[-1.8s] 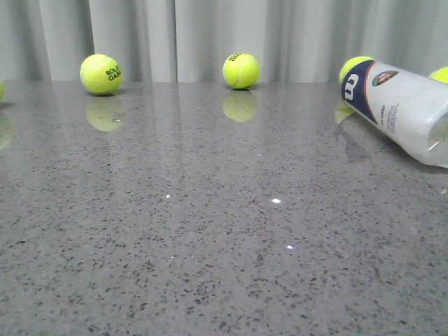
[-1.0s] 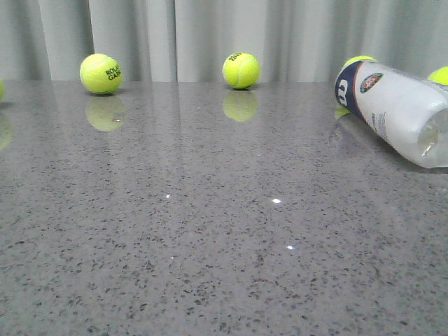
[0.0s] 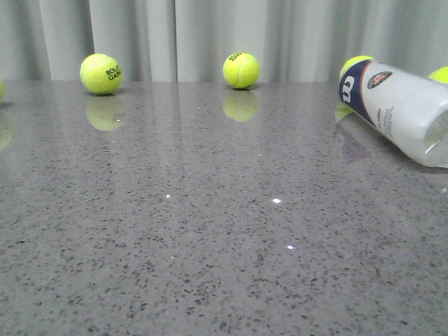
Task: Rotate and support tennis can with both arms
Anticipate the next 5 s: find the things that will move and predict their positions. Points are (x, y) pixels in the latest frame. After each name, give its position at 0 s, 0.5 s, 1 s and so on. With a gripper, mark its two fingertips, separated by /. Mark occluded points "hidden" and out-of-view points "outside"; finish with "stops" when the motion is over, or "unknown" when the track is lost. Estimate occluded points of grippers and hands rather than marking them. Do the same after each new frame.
white and blue Wilson tennis can: (402, 111) (403, 111) (401, 104) (366, 62) (267, 97) (247, 109) stops
robot's right gripper: outside outside (405, 133)/outside (371, 86)/(410, 89) (278, 142)/(279, 118) (272, 158)/(271, 129) (278, 116)/(273, 92) (314, 11)/(314, 11) outside outside outside

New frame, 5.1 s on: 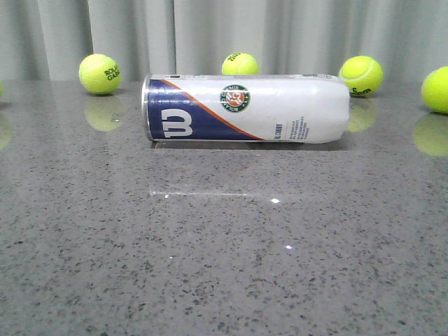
white and blue Wilson tennis can: (245, 108) (246, 107) (246, 108) (246, 107) (266, 93) (265, 46) (250, 9) (206, 36) (182, 52) (195, 52) (209, 51)
robot's left gripper: outside outside outside (145, 84)/(177, 52) (252, 78)/(259, 58) outside outside outside outside outside outside

